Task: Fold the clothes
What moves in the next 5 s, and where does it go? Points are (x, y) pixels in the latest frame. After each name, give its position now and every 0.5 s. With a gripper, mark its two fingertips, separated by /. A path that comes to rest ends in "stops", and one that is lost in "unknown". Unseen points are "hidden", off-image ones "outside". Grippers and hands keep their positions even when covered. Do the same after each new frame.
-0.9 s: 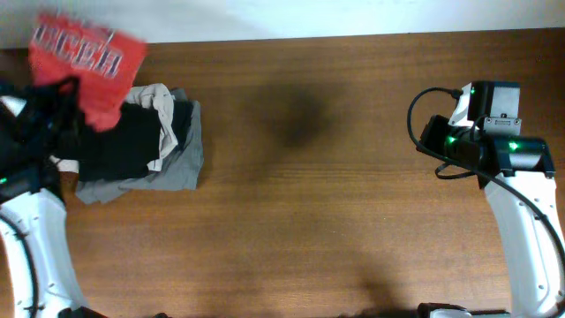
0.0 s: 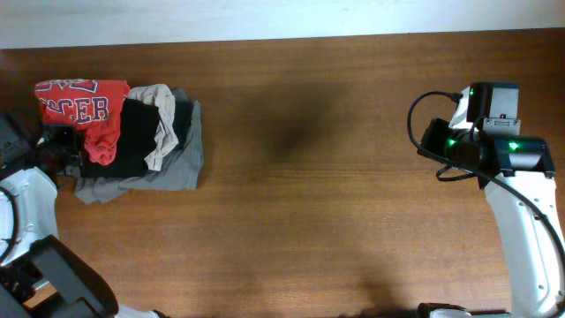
red soccer shirt: (83, 117) (78, 121) (74, 125) (86, 120) (87, 119) (79, 123) stops
robot's left gripper: (83, 139)/(82, 133) (75, 139)/(75, 107) (43, 104)/(43, 104) (116, 119)/(116, 119) (123, 116)/(123, 116) (121, 114)/(145, 112) (65, 140)/(133, 135) (46, 163)/(123, 155) (58, 194)/(131, 187) (62, 207)/(134, 200) (63, 207)/(135, 201)
robot's right gripper: (428, 140)/(428, 141) (430, 141)/(431, 141) (431, 139)/(431, 140) (430, 143)/(431, 143) (430, 144)/(431, 144) (430, 143)/(430, 143) (404, 102)/(425, 97) (394, 129)/(437, 112) (399, 153)/(445, 125) (410, 191)/(465, 169) (387, 218)/(431, 205)

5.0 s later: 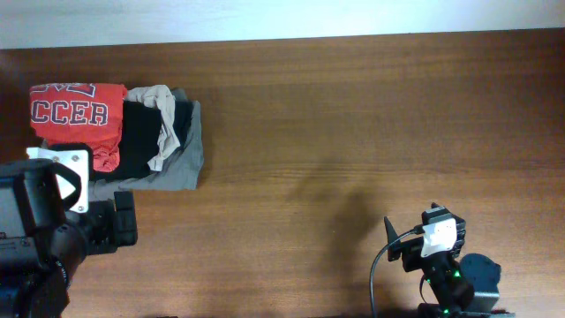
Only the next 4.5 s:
robot's left gripper: (63, 207)/(135, 201) (63, 207)/(135, 201) (63, 207)/(135, 201) (63, 198)/(135, 191) (130, 166)/(186, 175) (147, 210)/(197, 216) (153, 215)/(200, 220) stops

